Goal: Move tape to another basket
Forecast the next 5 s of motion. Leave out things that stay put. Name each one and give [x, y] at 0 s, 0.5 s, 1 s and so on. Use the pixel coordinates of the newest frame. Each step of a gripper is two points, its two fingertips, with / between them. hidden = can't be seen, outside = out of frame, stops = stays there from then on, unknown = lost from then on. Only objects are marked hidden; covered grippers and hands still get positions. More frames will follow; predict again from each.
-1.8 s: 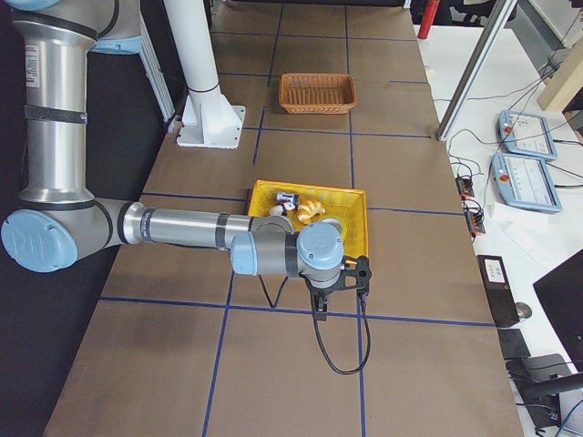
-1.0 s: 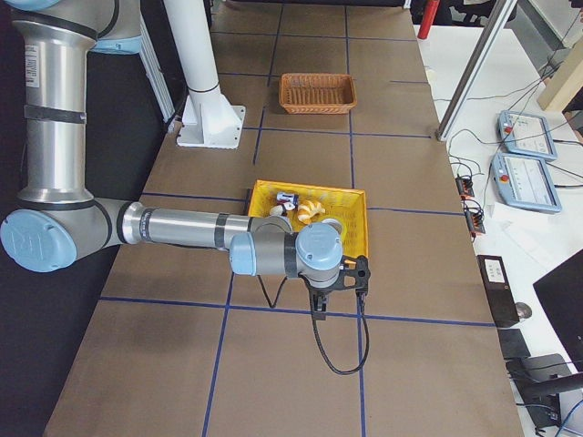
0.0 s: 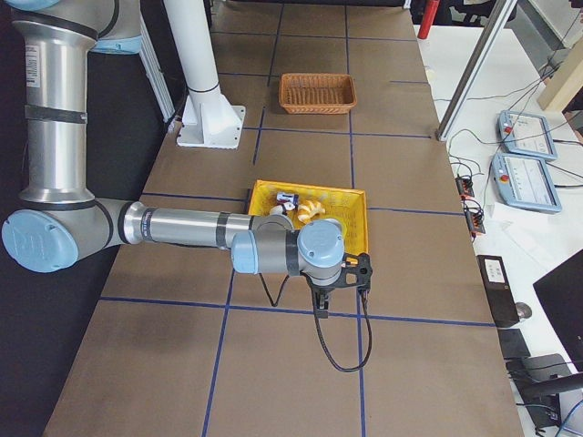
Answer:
yellow tape roll: [329, 234] [329, 234] [329, 234] [329, 234] [329, 234] [329, 234] [330, 234] [332, 233] [334, 225] [338, 203] [336, 174]
robot's right gripper: [325, 274]/[324, 308] [330, 259]/[332, 291] [335, 225]/[343, 251] [335, 213]/[338, 236] [335, 218]/[337, 241] [332, 227]/[333, 249] [331, 233]/[332, 254] [332, 242]/[332, 252] [335, 238]/[336, 242] [340, 212]/[340, 217] [341, 175]/[341, 180]

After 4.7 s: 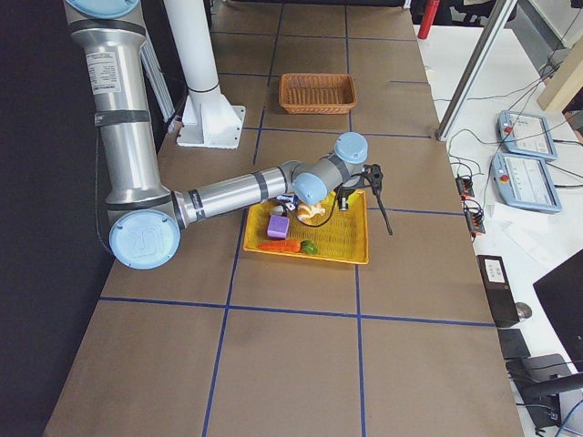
yellow tape roll: [340, 195] [334, 162] [328, 130] [316, 93] [300, 70] [287, 54] [276, 39] stops
robot's left gripper: outside [330, 4]/[330, 9] [322, 29]/[325, 32] [316, 39]/[323, 36] [307, 39]/[315, 29] [294, 32]/[304, 12] [286, 30]/[297, 9] [284, 32]/[294, 10] [280, 35]/[290, 15] [278, 37]/[288, 16] [277, 36]/[287, 18]
robot's right gripper: [340, 200]/[341, 205] [336, 160]/[336, 165] [323, 133]/[322, 138] [313, 107]/[311, 112] [298, 82]/[297, 87] [288, 60]/[287, 65] [275, 51]/[274, 56] [269, 50]/[268, 55] stops

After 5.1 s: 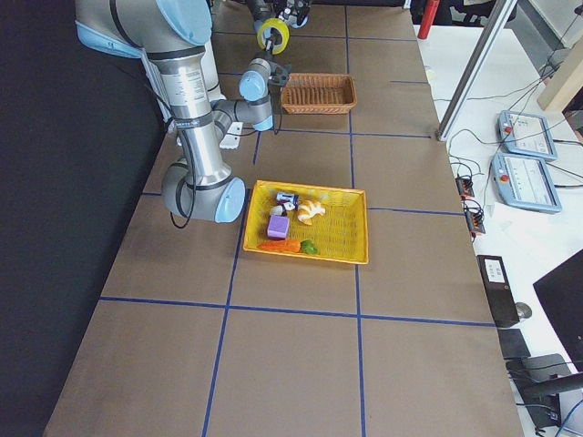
yellow tape roll: [273, 36] [274, 35] [275, 34] [283, 33] [292, 40] [300, 53] [307, 66] [311, 79] [313, 85] [316, 93] [316, 94]
robot's left gripper: [277, 36]/[286, 18] [280, 32]/[283, 27] [281, 29]/[281, 29] [287, 27]/[287, 27] [296, 40]/[296, 39] [303, 59]/[304, 59] [309, 73]/[309, 73] [311, 89]/[311, 89] [312, 94]/[312, 94] [313, 93]/[311, 97] [318, 78]/[315, 89]
robot's right gripper: [271, 47]/[270, 51] [273, 43]/[270, 53] [274, 38]/[268, 61] [278, 41]/[273, 63] [304, 58]/[300, 82] [330, 90]/[329, 113] [343, 126]/[346, 146] [346, 151]/[353, 171] [345, 169]/[353, 191] [344, 174]/[352, 197] [339, 185]/[346, 209]

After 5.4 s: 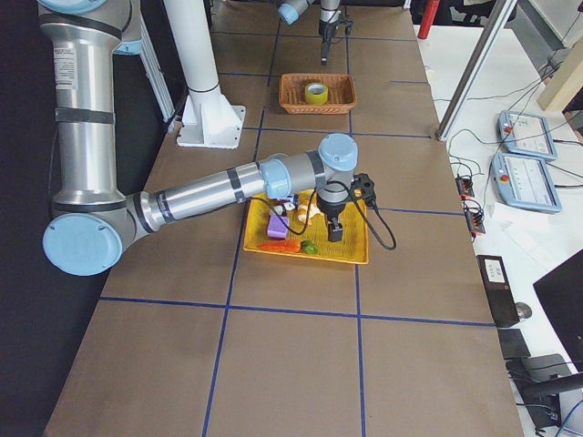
robot's left gripper: [326, 58]/[323, 68] [338, 28]/[335, 37] [341, 6]/[338, 14] outside/[336, 5] outside/[329, 1] outside stops
robot's right gripper: [325, 211]/[333, 237] [315, 249]/[320, 280] [316, 268]/[318, 301] [311, 277]/[311, 311] [316, 285]/[317, 319] [319, 280]/[319, 313] [319, 279]/[320, 313] [317, 281]/[318, 315] [315, 286]/[315, 320] stops

